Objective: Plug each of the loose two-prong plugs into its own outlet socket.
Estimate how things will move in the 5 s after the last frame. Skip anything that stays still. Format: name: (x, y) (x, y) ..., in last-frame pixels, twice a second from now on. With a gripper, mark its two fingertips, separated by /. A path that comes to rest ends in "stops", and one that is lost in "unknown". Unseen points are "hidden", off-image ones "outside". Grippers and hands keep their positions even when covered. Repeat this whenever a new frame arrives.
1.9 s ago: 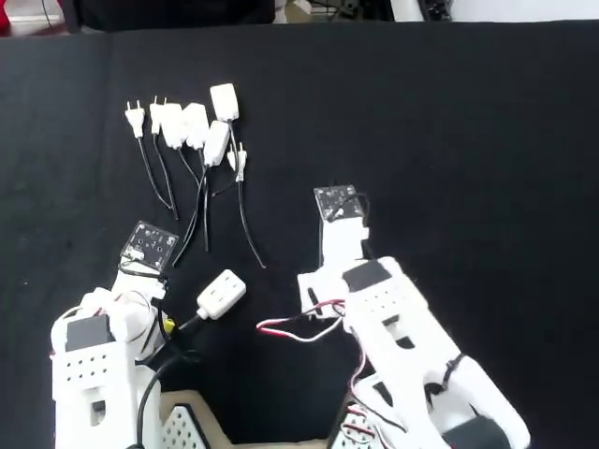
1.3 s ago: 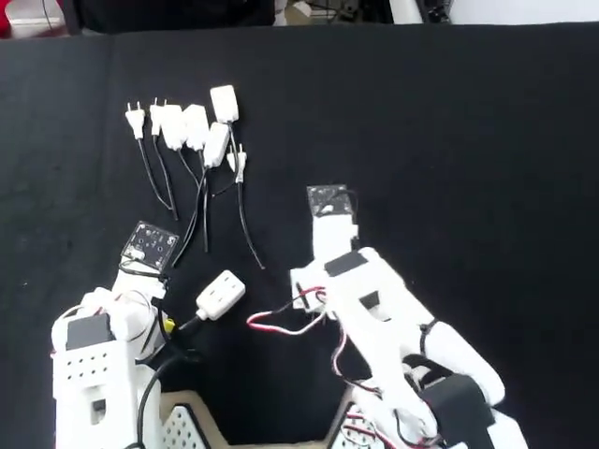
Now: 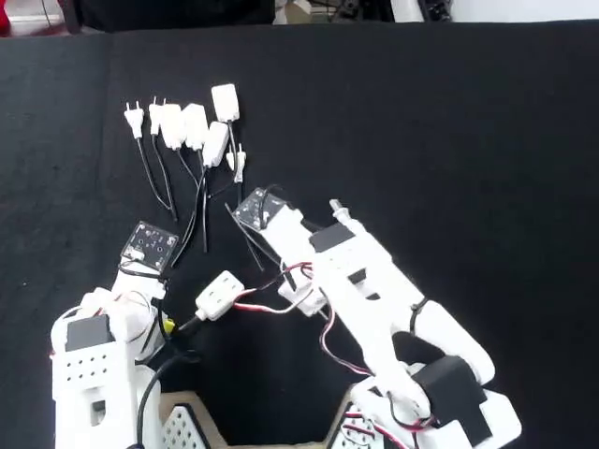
white two-prong plug with black cord: (309, 294) (309, 294) (309, 294) (309, 294) (307, 295) (309, 296) (317, 296) (320, 297) (324, 297) stops
right gripper: (309, 305)/(332, 288) (313, 307)/(336, 289) (312, 308)/(335, 289) (307, 308)/(331, 289) (304, 310)/(328, 290) (307, 308)/(330, 289) (314, 303)/(338, 284) (318, 303)/(341, 285) (322, 303)/(344, 285) (323, 307)/(346, 290) (325, 311)/(347, 294)

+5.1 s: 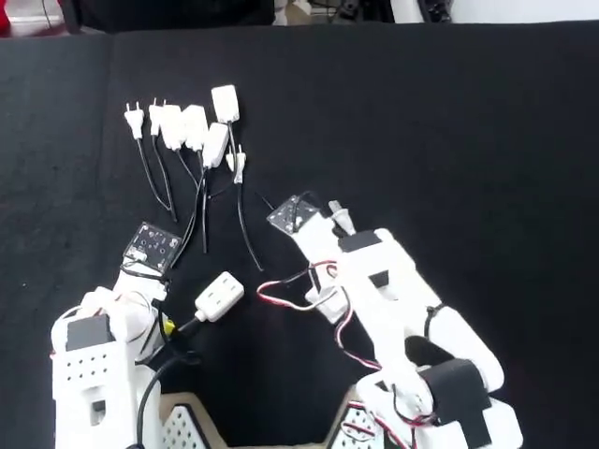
white two-prong plug with black cord: (327, 299) (327, 301) (328, 303) (328, 305) (326, 309) (329, 311) (332, 307) (335, 308) (334, 309) (330, 309) (332, 315)

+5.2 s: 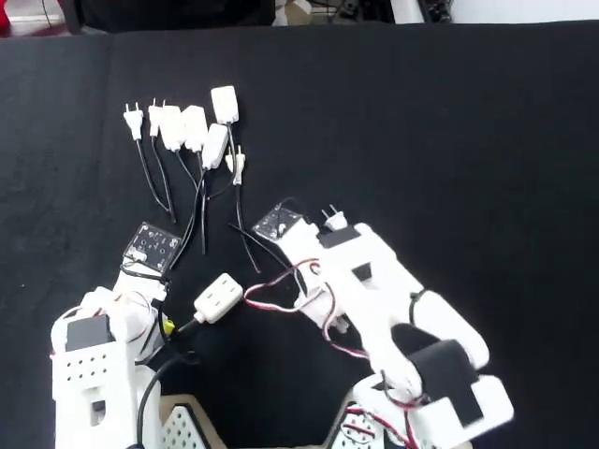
white two-prong plug with black cord: (334, 318) (328, 319) (324, 324) (322, 330) (320, 333) (318, 332) (317, 331) (314, 313) hidden (299, 234) (290, 250)
right gripper: (324, 322)/(343, 309) (319, 324)/(339, 310) (315, 326)/(334, 312) (314, 332)/(331, 318) (312, 335)/(328, 323) (311, 335)/(324, 325) (311, 334)/(323, 326) (309, 317)/(321, 309) (310, 255)/(323, 247) (297, 238)/(309, 231) (283, 251)/(297, 244)

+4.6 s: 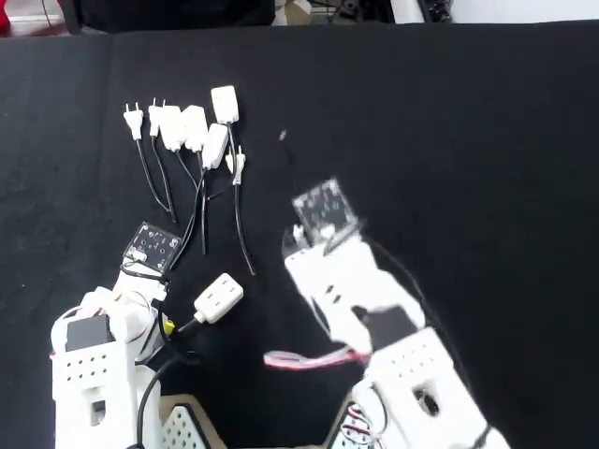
white two-prong plug with black cord: (299, 234) (287, 254) (270, 240) (278, 208) (263, 198) (252, 215) (236, 246) (233, 259) (229, 272) (236, 262) (250, 238)
right gripper: (293, 237)/(306, 230) (281, 254)/(295, 247) (262, 241)/(277, 234) (270, 210)/(285, 204) (254, 198)/(268, 191) (244, 215)/(258, 206) (230, 248)/(243, 237) (226, 261)/(239, 250) (222, 274)/(235, 263) (228, 264)/(241, 253) (242, 238)/(256, 228)

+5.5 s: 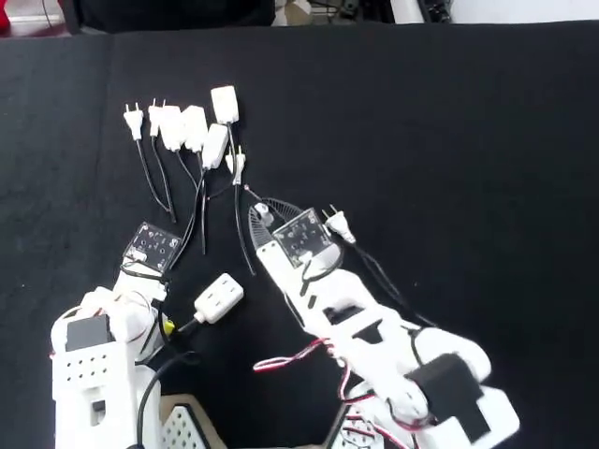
white outlet socket with black cord: (218, 298) (218, 298) (218, 298) (218, 298) (216, 303) (217, 306) (217, 307) (285, 260) (404, 238) (465, 231) (533, 226)
white two-prong plug with black cord: (264, 213) (248, 243) (231, 272) (231, 275) (226, 283) (227, 286) (230, 286) (304, 239) (416, 228) (477, 225) (548, 224)
white two-prong plug with black cord: (340, 226) (340, 226) (340, 226) (340, 226) (340, 226) (340, 226) (340, 226) (342, 226) hidden hidden (408, 204)
right gripper: (256, 211)/(270, 203) (240, 243)/(254, 234) (224, 275)/(238, 266) (223, 278)/(237, 268) (218, 284)/(232, 274) (220, 289)/(234, 279) (224, 290)/(237, 280) (299, 244)/(312, 235) (408, 232)/(423, 226) (469, 228)/(484, 225) (540, 226)/(555, 227)

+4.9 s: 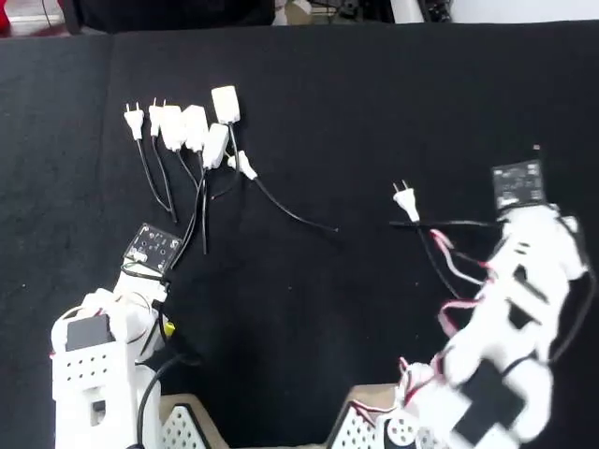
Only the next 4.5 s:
white outlet socket with black cord: (513, 226) (580, 231) (573, 229) (582, 241) (579, 248) stops
white two-prong plug with black cord: (526, 222) hidden hidden (585, 265) (583, 274) (581, 280) stops
white two-prong plug with black cord: (408, 204) (408, 204) (408, 204) (408, 204) (408, 204) (401, 205) (384, 209) (364, 216) (339, 228) (338, 231)
left gripper: (137, 354)/(148, 357) (137, 354)/(148, 357) (137, 354)/(148, 357) (137, 354)/(148, 357) (137, 354)/(148, 357) (137, 354)/(148, 357) (137, 354)/(148, 357) (132, 342)/(143, 345) (120, 311)/(131, 313) (126, 197)/(138, 198)
right gripper: (518, 224)/(533, 224) (586, 239)/(597, 244) (568, 245)/(597, 254) (499, 245)/(529, 251) (443, 228)/(471, 226) (402, 217)/(425, 211) (380, 217)/(399, 211) (358, 222)/(373, 217) (333, 236)/(348, 230) (332, 239)/(347, 233)

